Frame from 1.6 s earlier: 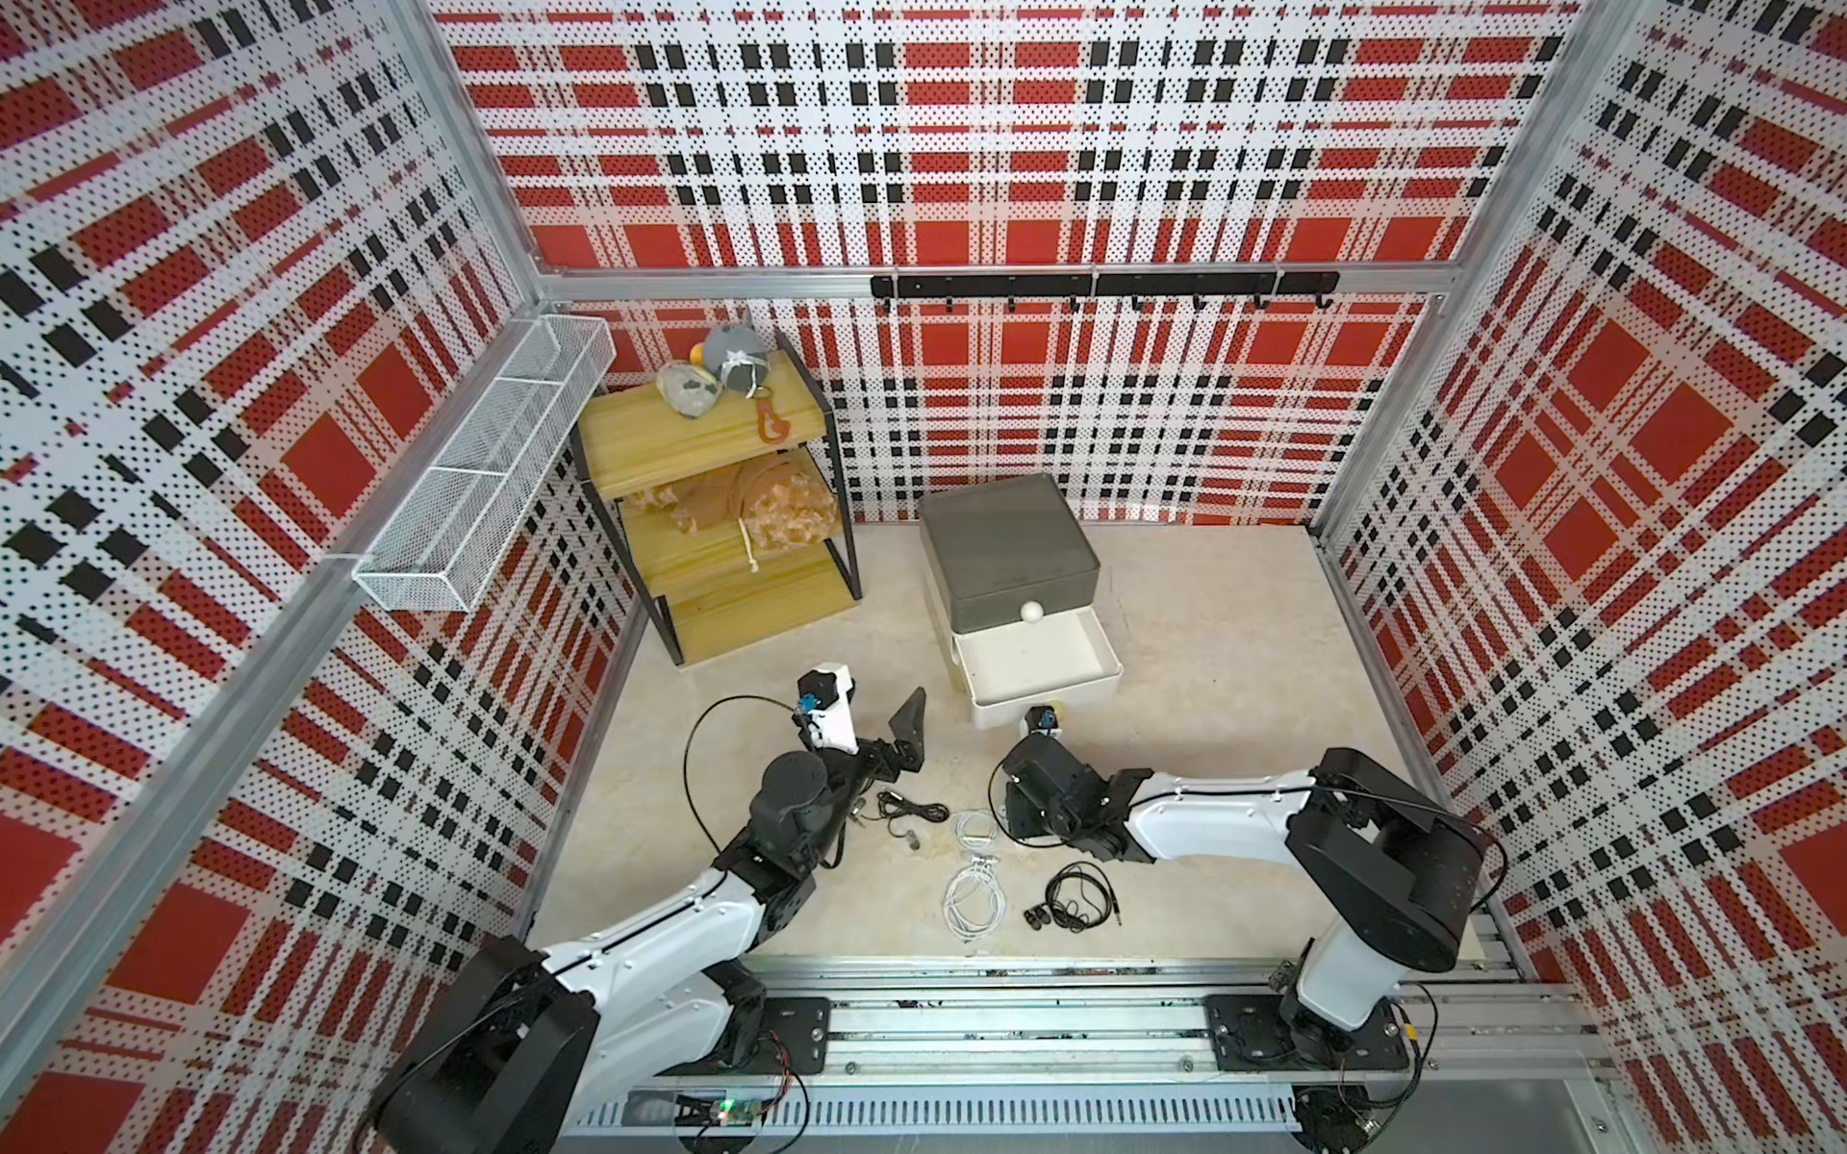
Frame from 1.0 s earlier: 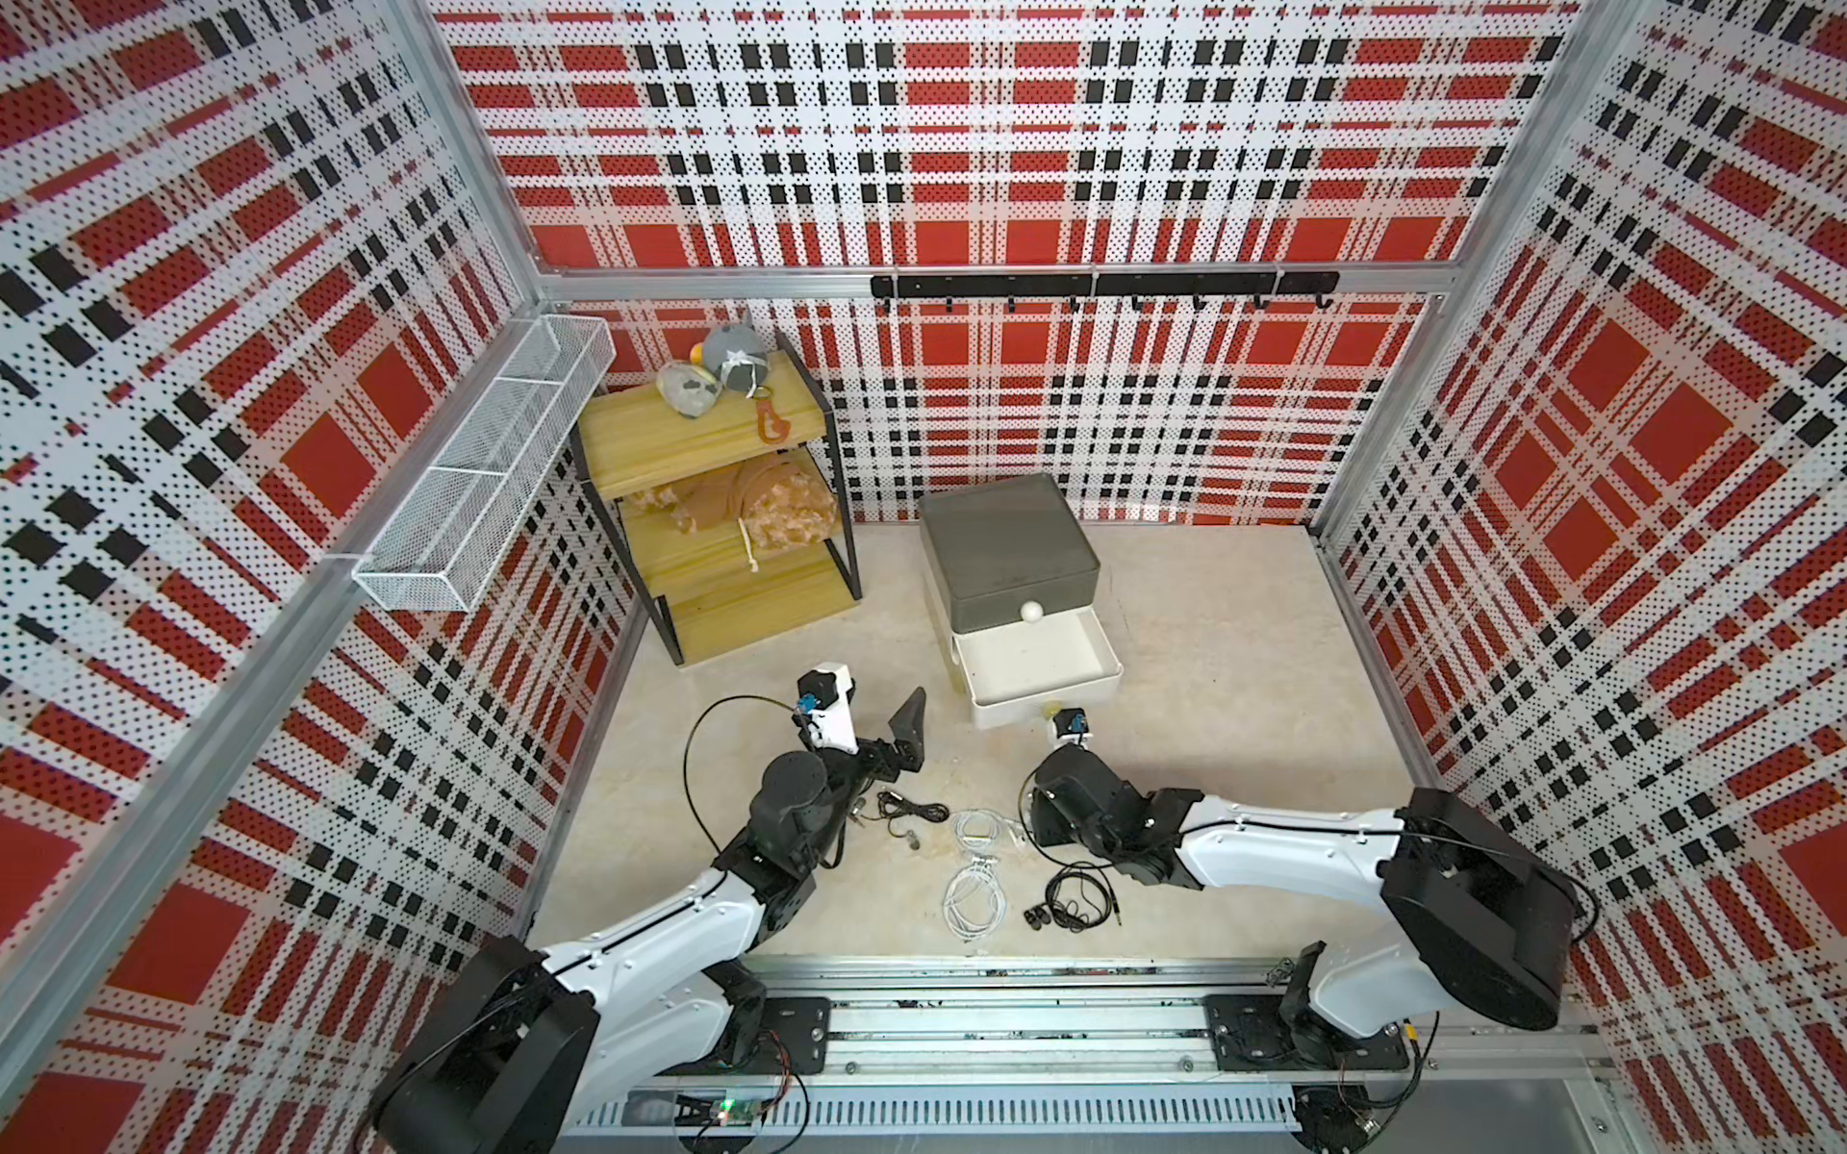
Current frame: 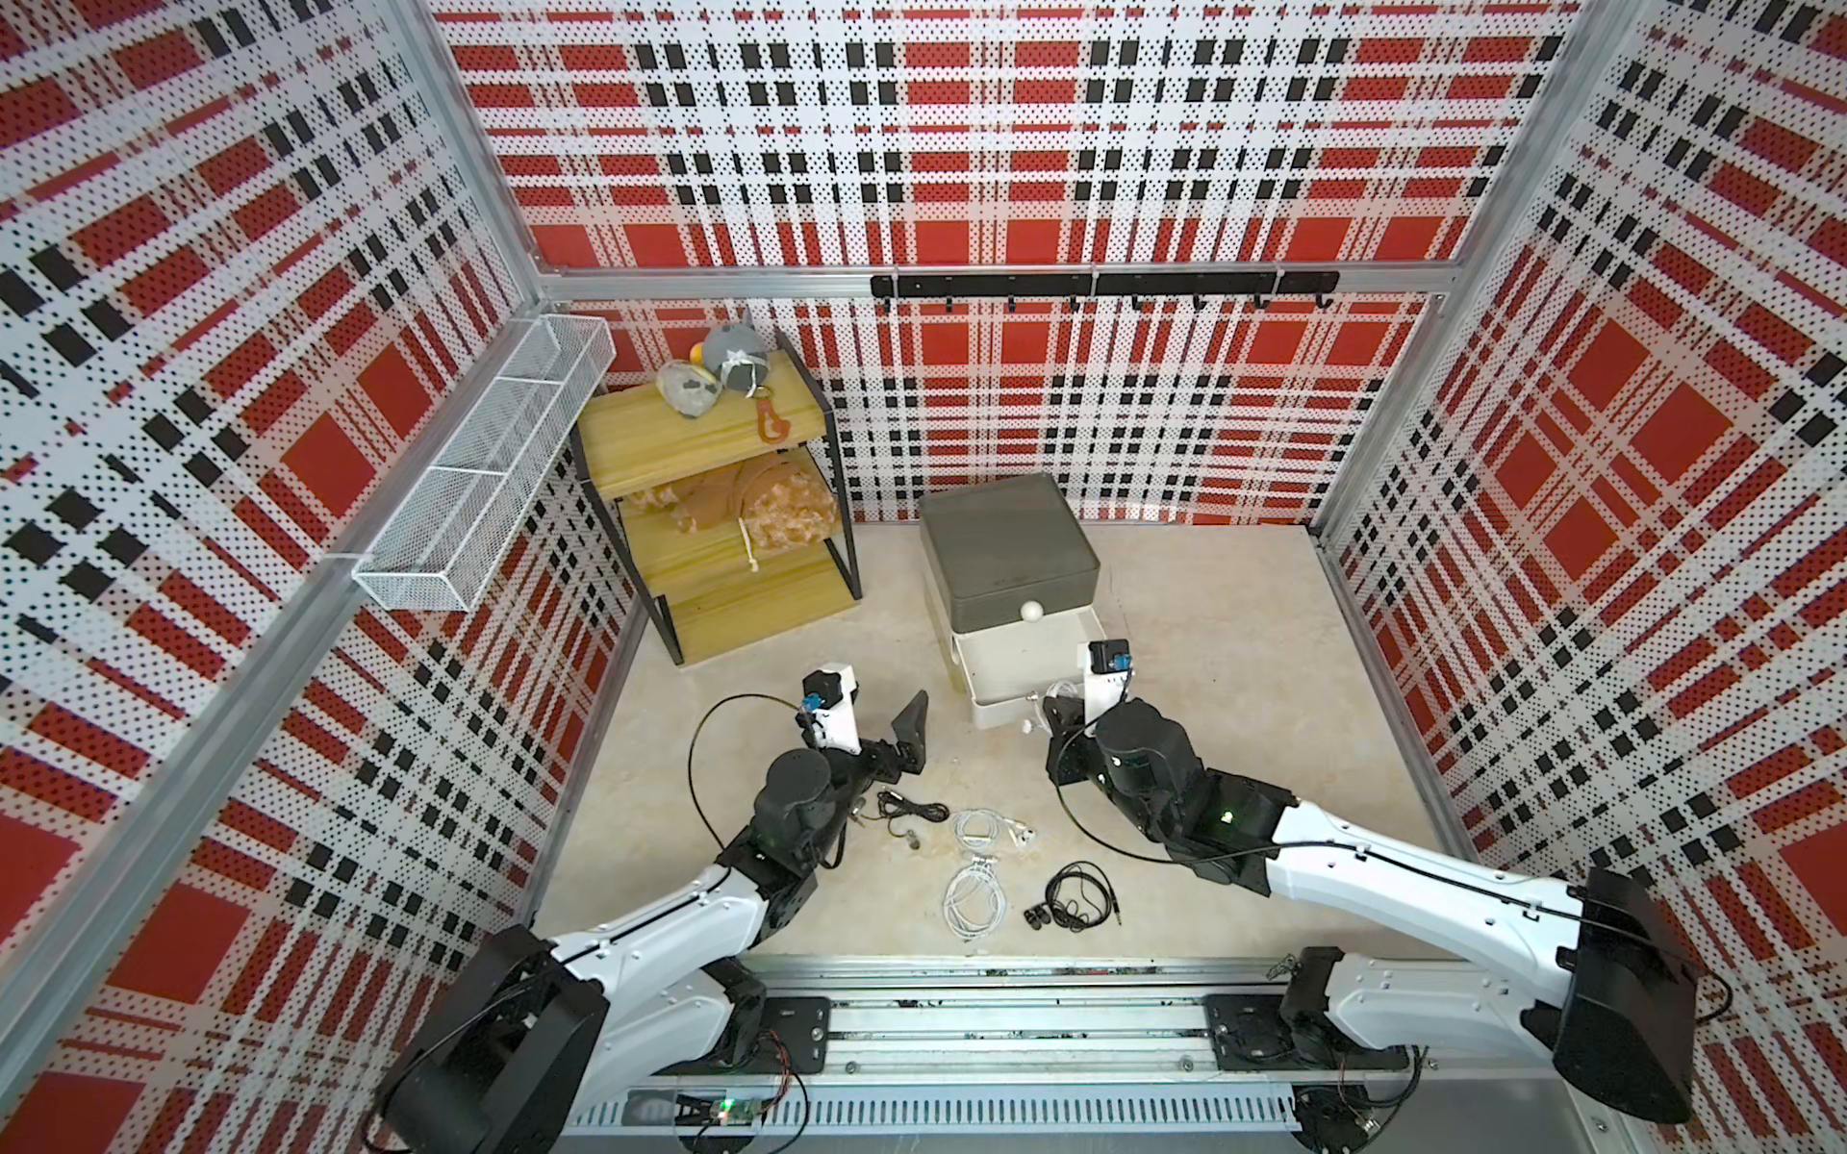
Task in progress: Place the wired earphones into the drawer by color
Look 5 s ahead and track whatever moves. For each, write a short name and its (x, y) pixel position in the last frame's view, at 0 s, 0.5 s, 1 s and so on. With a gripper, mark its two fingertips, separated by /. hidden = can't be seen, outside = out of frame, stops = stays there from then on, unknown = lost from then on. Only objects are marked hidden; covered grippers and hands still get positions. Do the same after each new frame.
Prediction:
white wired earphones: (1048, 710) hidden hidden hidden (1013, 675) stops
robot's left gripper: (855, 686)/(923, 696) (856, 686)/(924, 696) (856, 686)/(924, 697) (856, 686)/(924, 697) (864, 688)/(930, 702) (940, 716)/(1006, 741) (973, 772)/(1028, 791) (983, 806)/(1023, 817) (987, 817)/(1019, 827) (978, 829)/(1004, 839) (994, 829)/(998, 831)
robot's right gripper: (1045, 705)/(1051, 703) (1021, 658)/(1027, 657) (994, 636)/(999, 635) (985, 642)/(1014, 640) (1035, 675)/(1086, 672) (1135, 721)/(1202, 719) (1162, 730)/(1234, 728) stops

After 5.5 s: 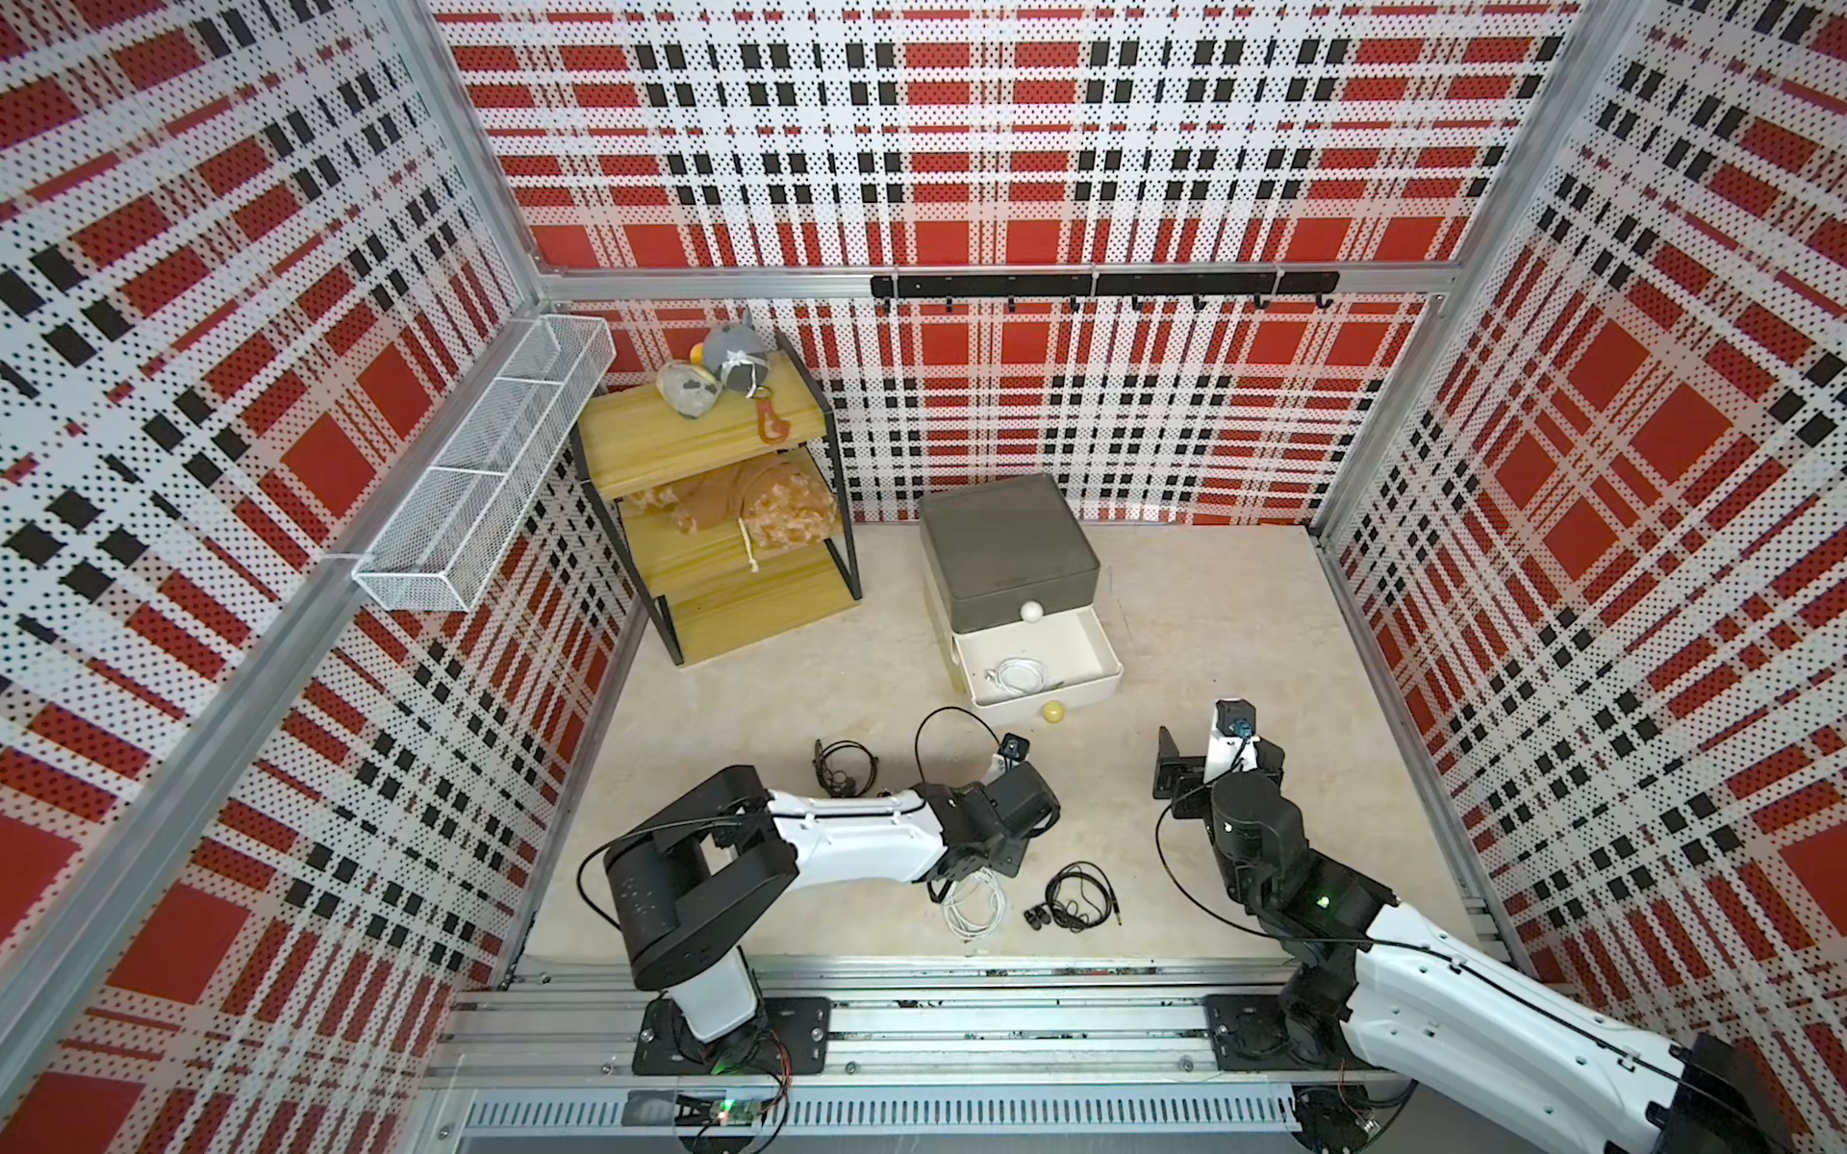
robot's left gripper: (997, 827)/(999, 828) (1005, 797)/(1007, 799) (1043, 720)/(1046, 721) (1044, 652)/(1046, 653) (1044, 654)/(1046, 654) (1038, 665)/(1046, 666) (1000, 667)/(1059, 671) (940, 716)/(1013, 718) (929, 794)/(1001, 806) (932, 848)/(989, 863) (939, 882)/(975, 893)

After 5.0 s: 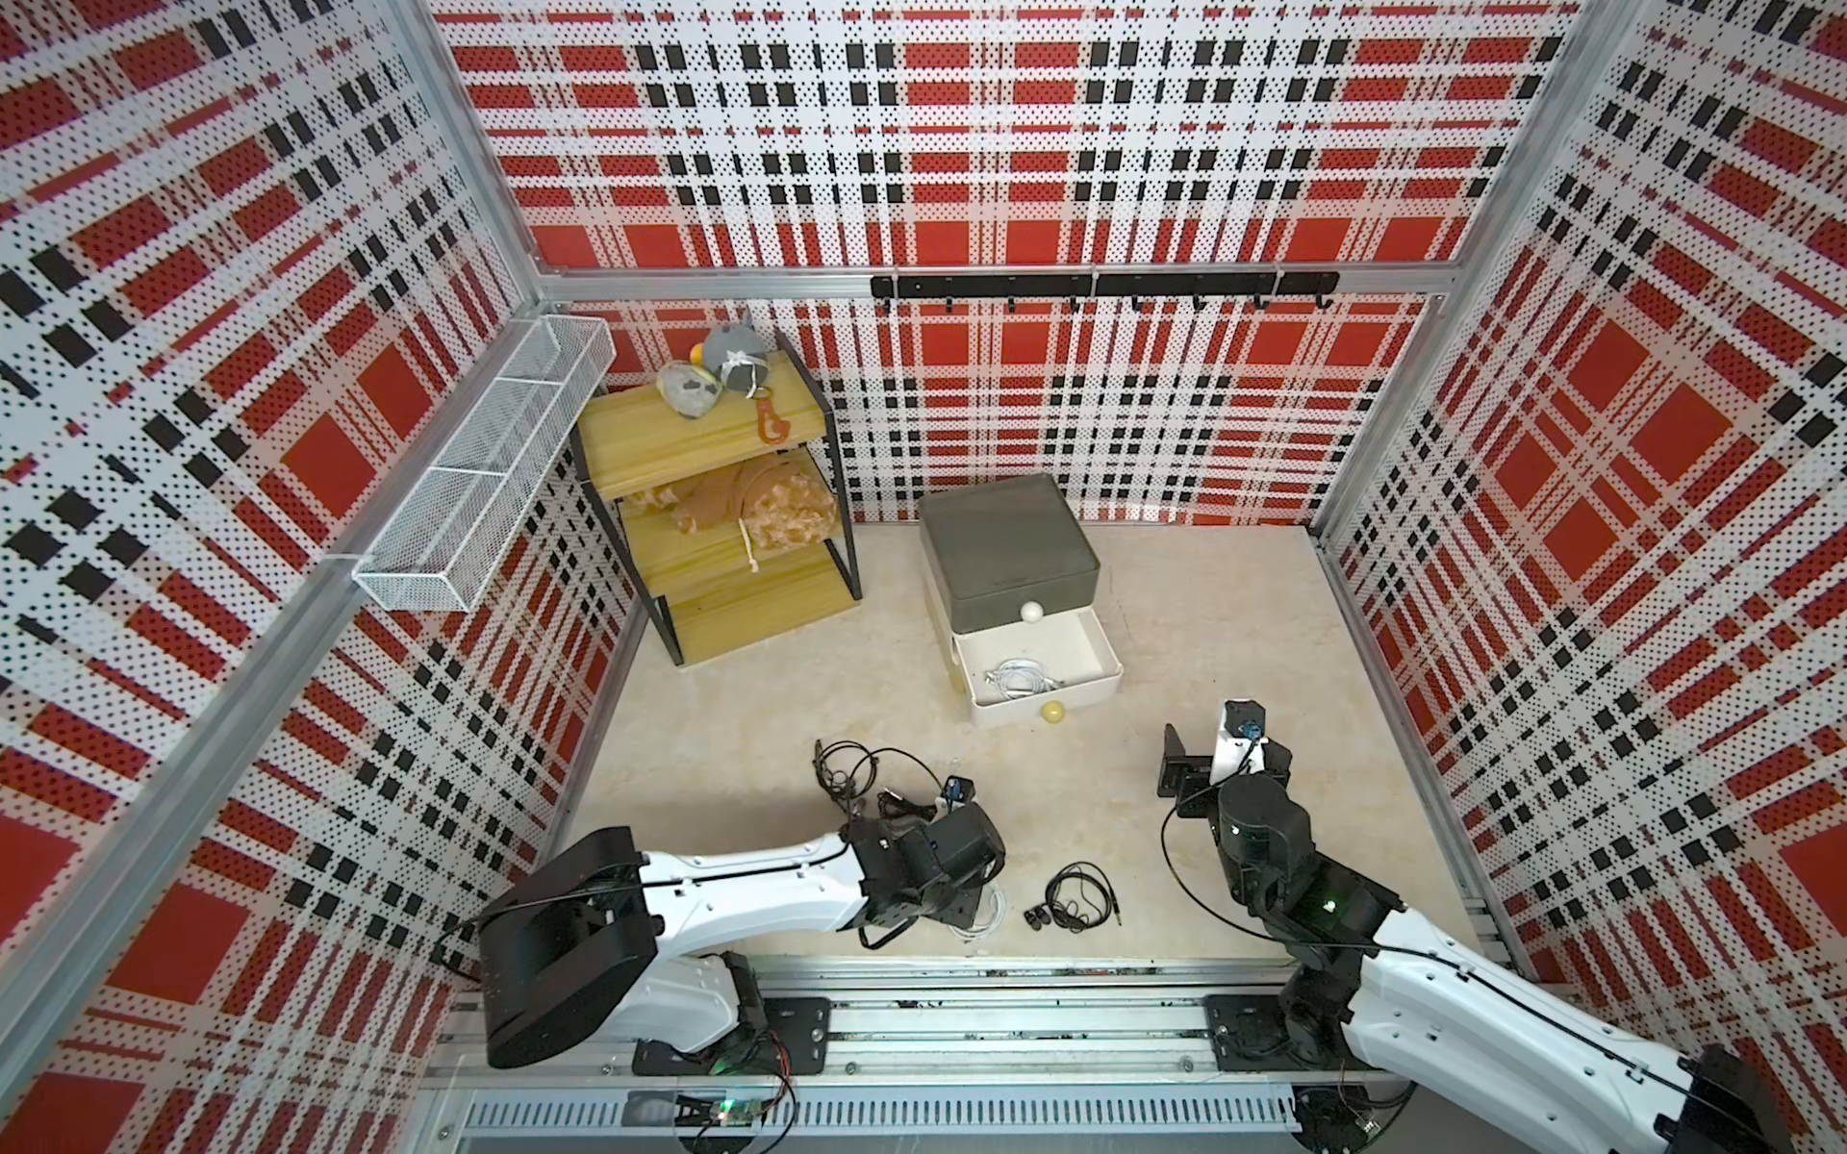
white wired earphones: (973, 900) (973, 900) (973, 900) (980, 876) (995, 786) hidden hidden hidden hidden (1004, 666) (1004, 666)
robot's left gripper: (939, 882)/(975, 893) (942, 892)/(966, 900) (952, 895)/(956, 896) (955, 872)/(958, 873) (972, 783)/(975, 784) (971, 686)/(974, 687) (983, 645)/(986, 647) (988, 637)/(990, 639) (991, 636)/(1011, 651) (954, 605)/(1012, 626) (861, 654)/(933, 658)
robot's right gripper: (1169, 728)/(1243, 728) (1169, 728)/(1243, 728) (1169, 728)/(1243, 728) (1169, 728)/(1243, 728) (1171, 729)/(1244, 729) (1171, 728)/(1245, 728) (1172, 728)/(1246, 728) (1172, 728)/(1247, 728) (1170, 728)/(1244, 728) (1137, 731)/(1207, 724) (1099, 713)/(1164, 709)

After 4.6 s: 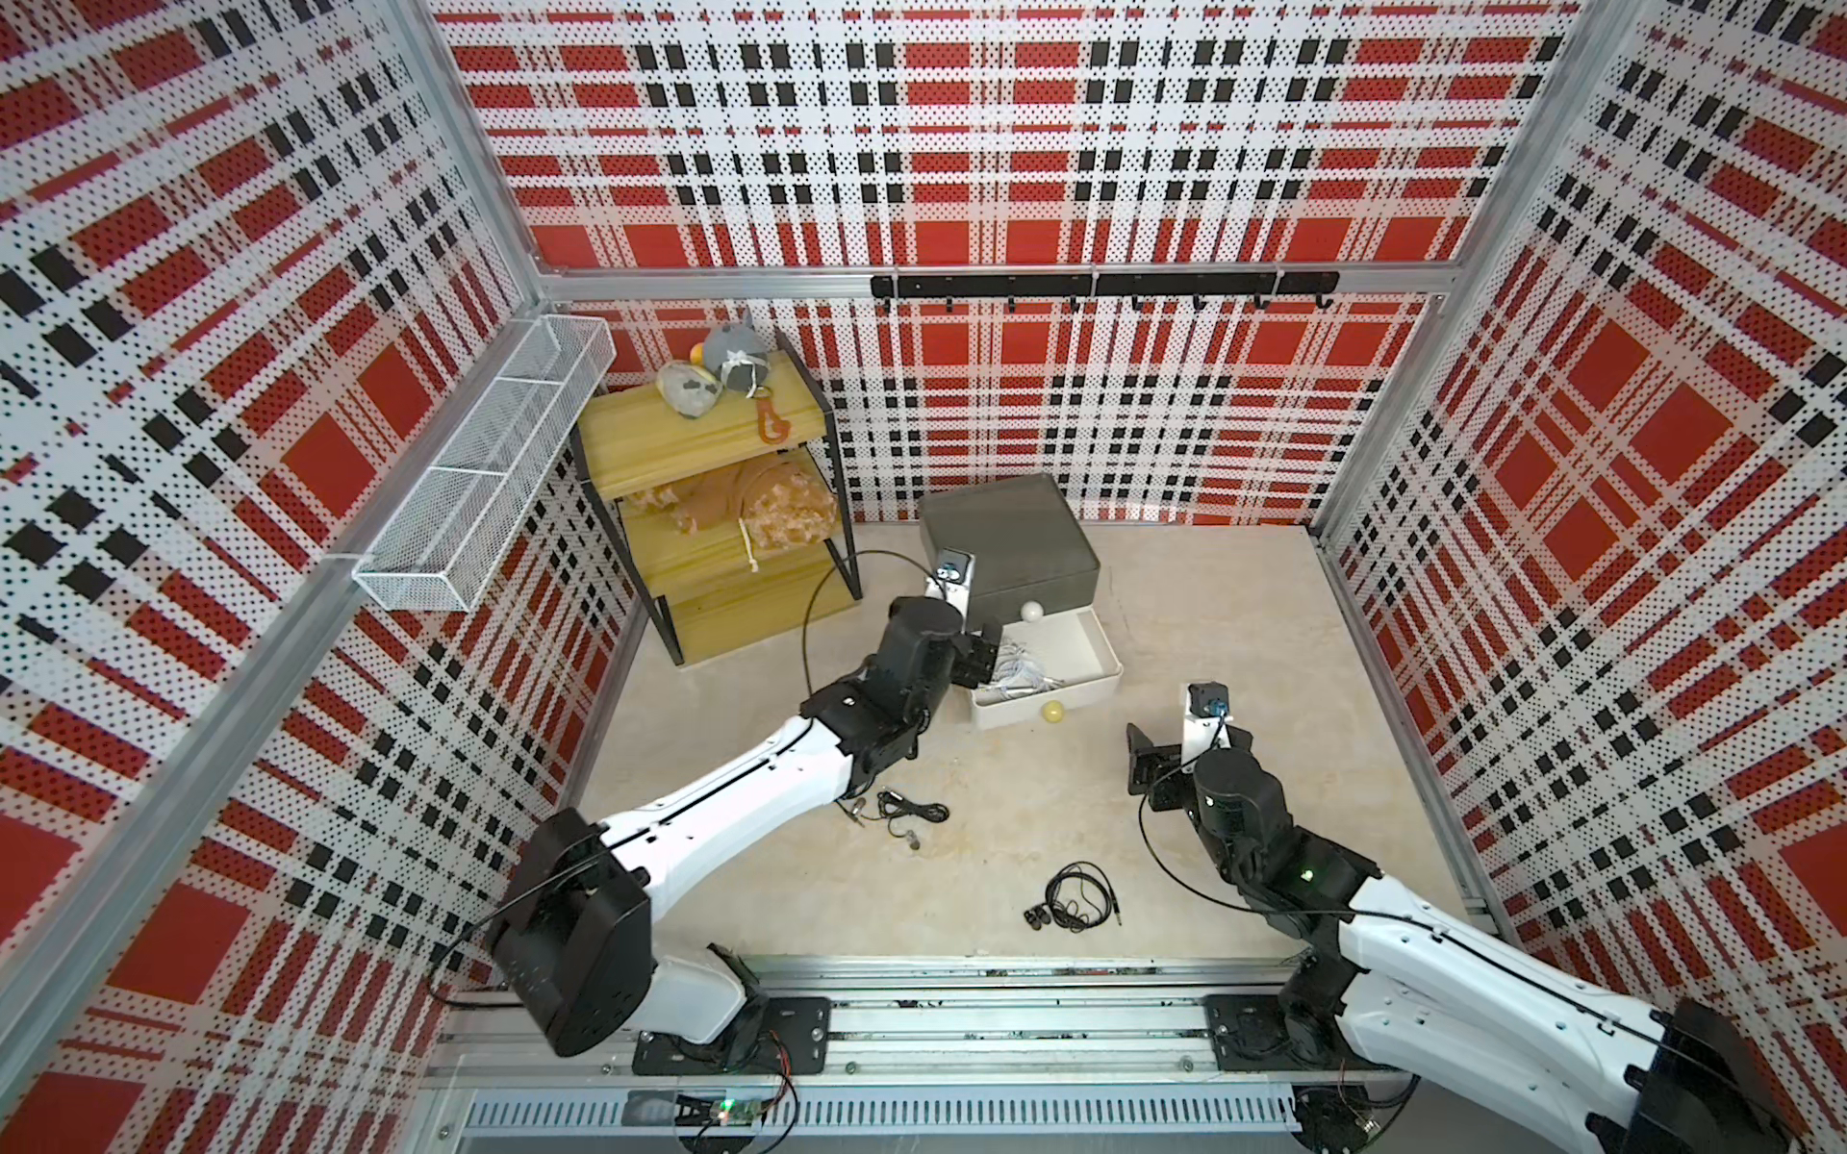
white wired earphones: (1013, 675) (1013, 675) (1013, 675) (1013, 675) (1012, 674) (1009, 668) (1005, 655) (1000, 641) (998, 638) hidden hidden
white wired earphones: (1016, 678) (1016, 678) (1016, 678) (1016, 677) (1015, 675) (1012, 671) (1008, 658) (1003, 644) (1001, 640) hidden hidden
white drawer: (1036, 661) (1036, 661) (1036, 661) (1036, 661) (1035, 660) (1032, 656) (1028, 644) (1023, 630) (1020, 623) stops
robot's left gripper: (932, 602)/(993, 618) (860, 665)/(931, 669) (861, 689)/(929, 697) stops
robot's right gripper: (1130, 728)/(1199, 721) (1094, 710)/(1159, 708) (1086, 699)/(1148, 711) (1090, 687)/(1150, 706) (1086, 687)/(1142, 709) (1077, 681)/(1131, 705) (1064, 667)/(1117, 691) (1054, 653)/(1106, 675) (1052, 647)/(1105, 668) stops

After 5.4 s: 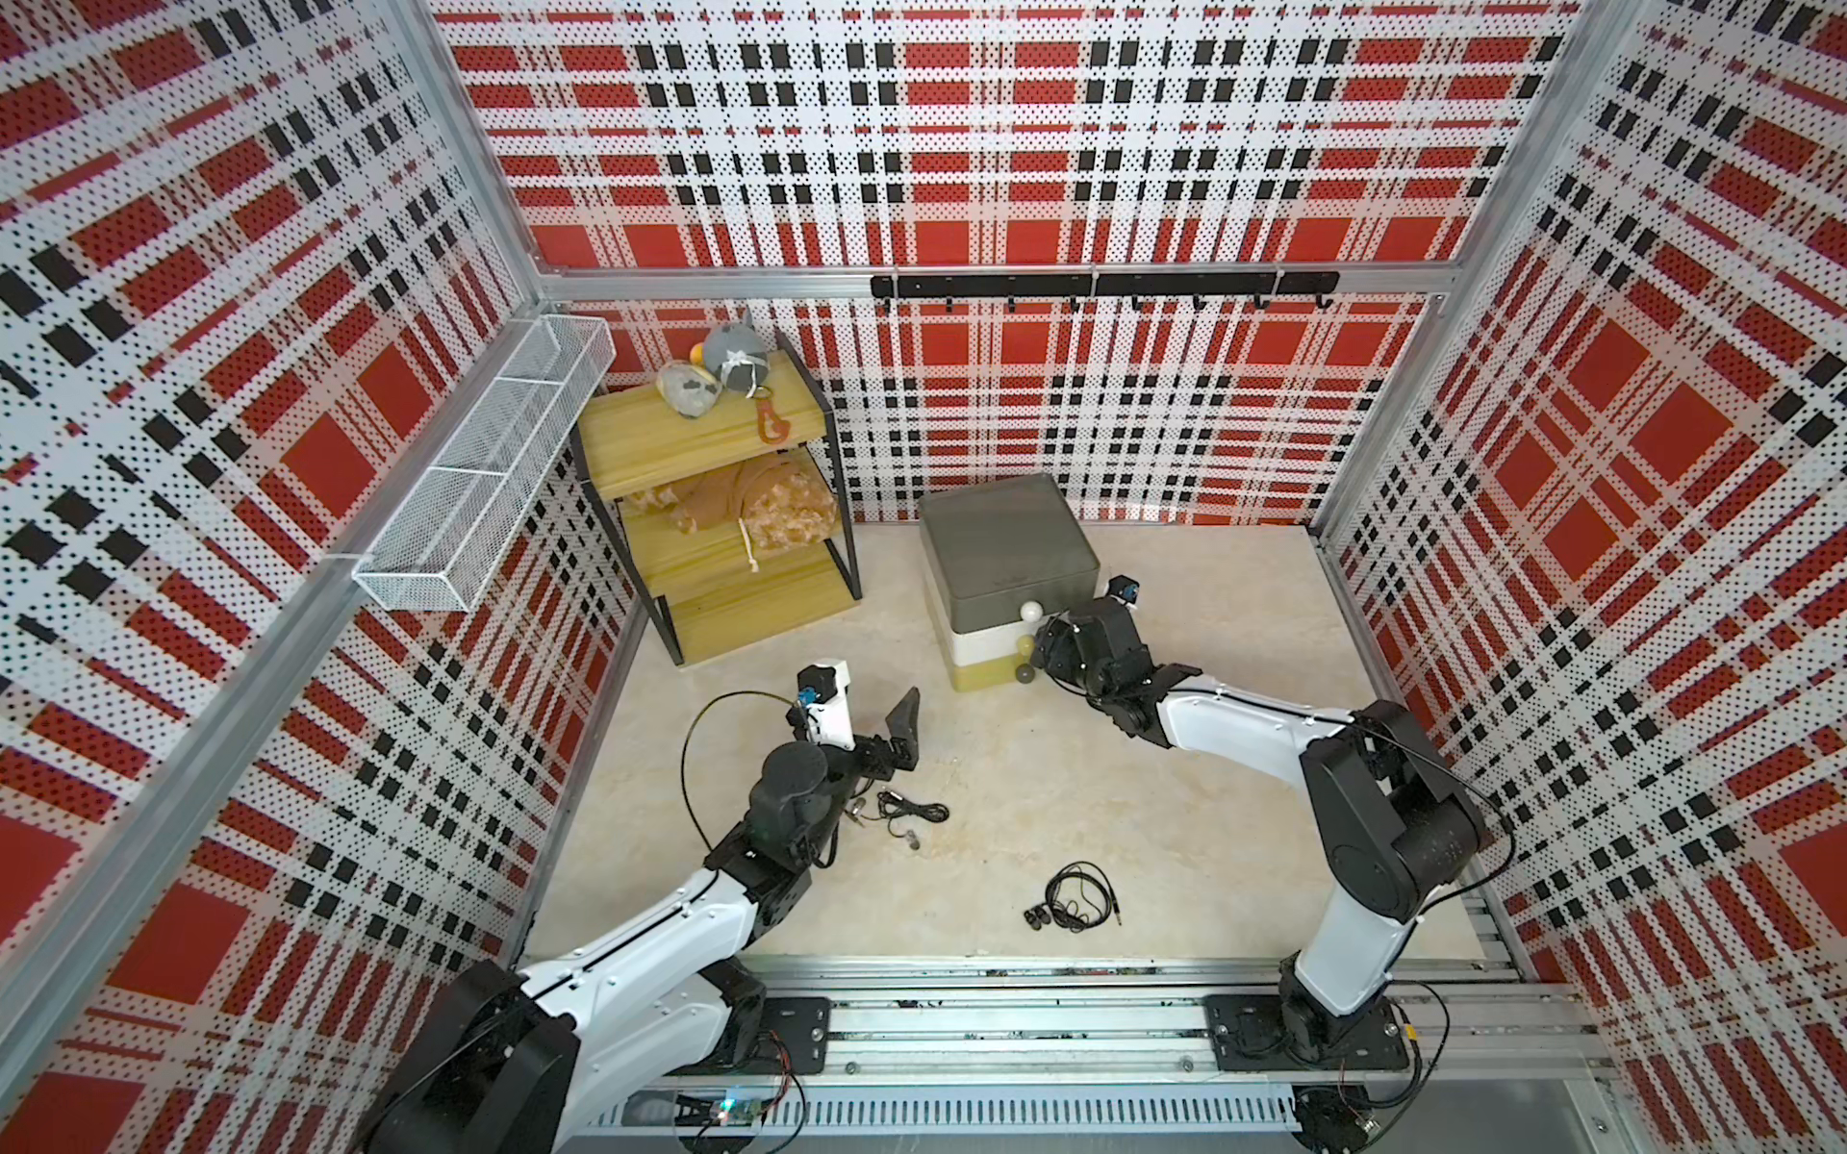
yellow drawer: (1010, 632) (1010, 632) (1010, 632) (1010, 632) (1010, 632) (1011, 633) (1014, 642) (1017, 650) (1022, 663) (1030, 682) (1036, 698)
robot's right gripper: (1036, 634)/(1087, 655) (1035, 633)/(1085, 654) (1040, 671)/(1093, 683) (1021, 678)/(1065, 684) (1013, 672)/(1044, 676) (1011, 670)/(1038, 674) (1016, 671)/(1035, 674) (1025, 681)/(1042, 685) (1038, 702)/(1054, 705) (1046, 726)/(1063, 729) (1050, 750)/(1068, 752)

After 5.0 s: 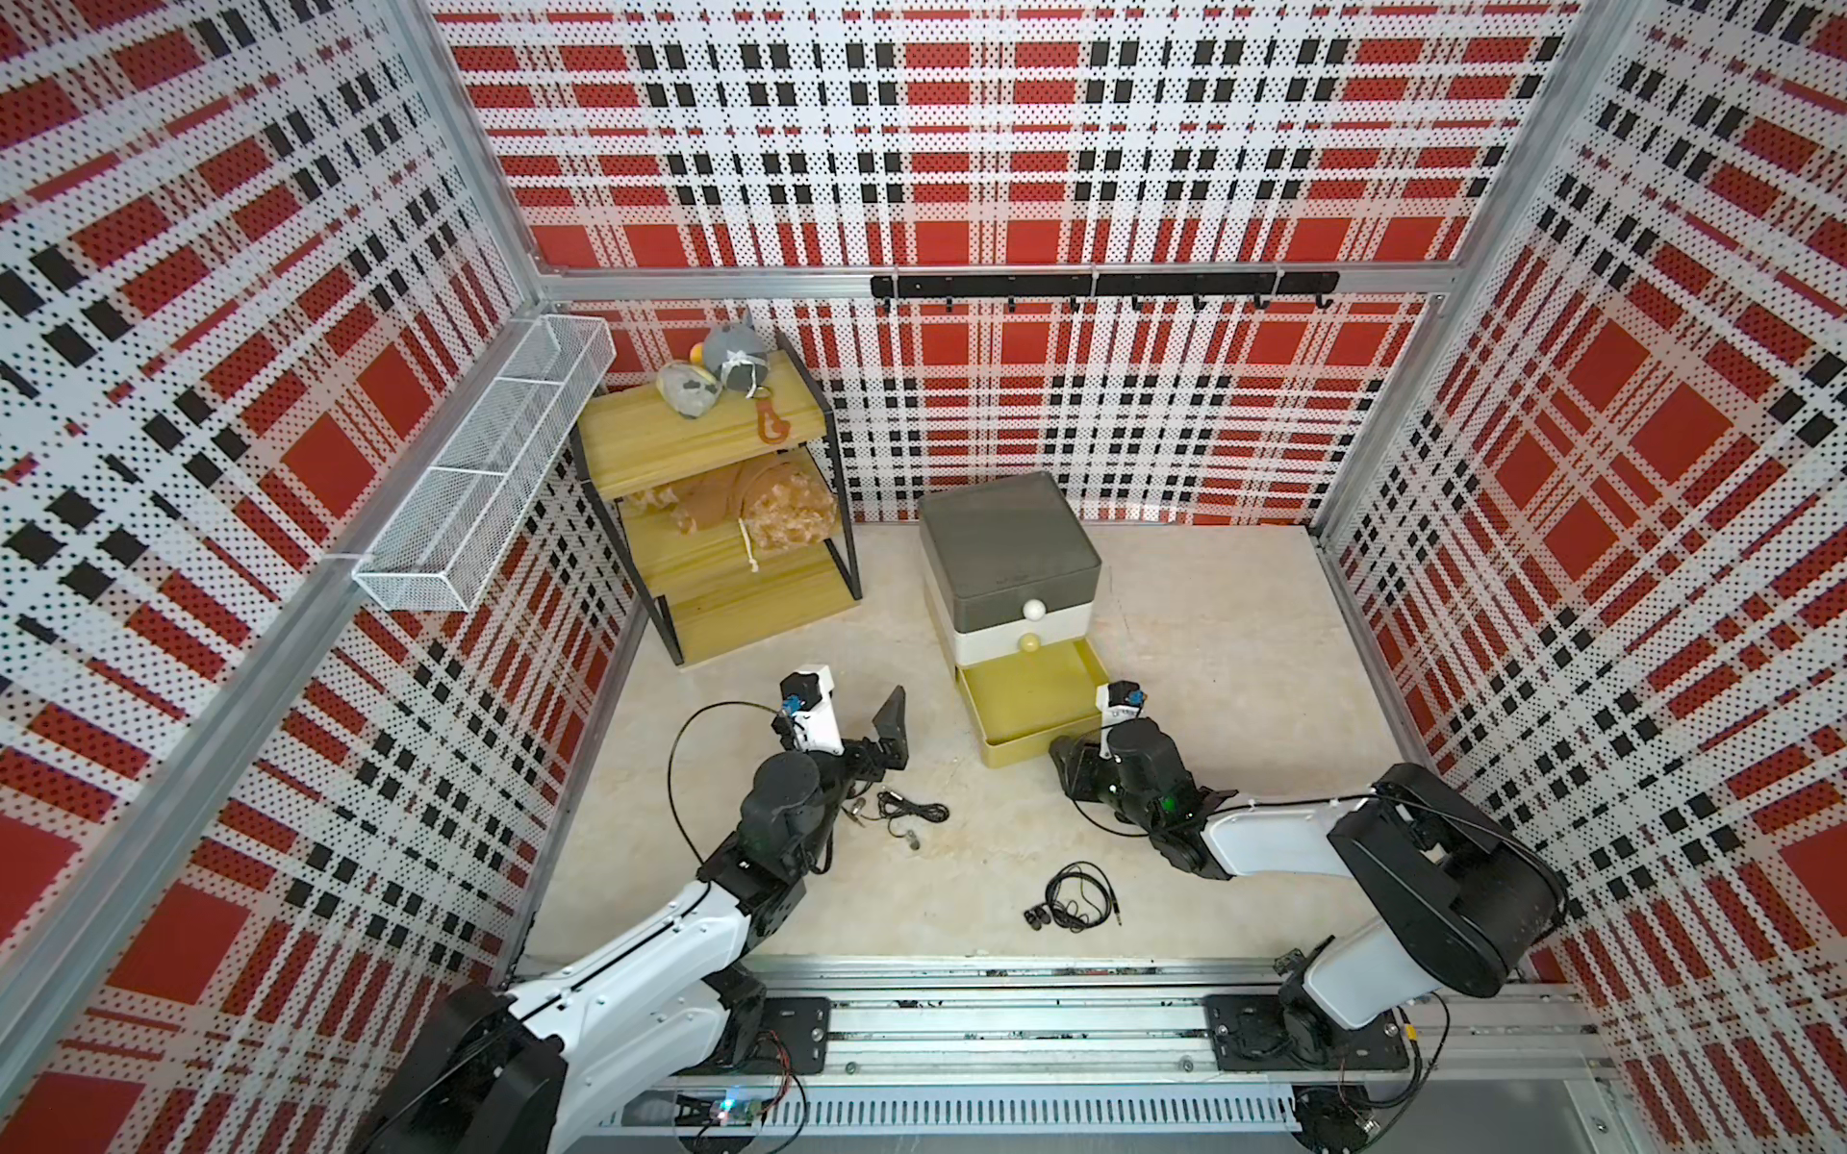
black wired earphones: (1076, 897) (1076, 897) (1076, 897) (1076, 897) (1076, 897) (1076, 896) (1074, 887) (1074, 876) (1071, 830) (1072, 767) (1074, 710)
robot's right gripper: (1050, 750)/(1068, 752) (1041, 757)/(1082, 762) (1061, 799)/(1108, 803) (1067, 880)/(1116, 875) (1072, 885)/(1109, 879) (1081, 888)/(1111, 883) (1094, 884)/(1101, 883) (1096, 874)/(1101, 873) (1094, 828)/(1099, 827) (1094, 765)/(1099, 765) (1107, 710)/(1112, 710)

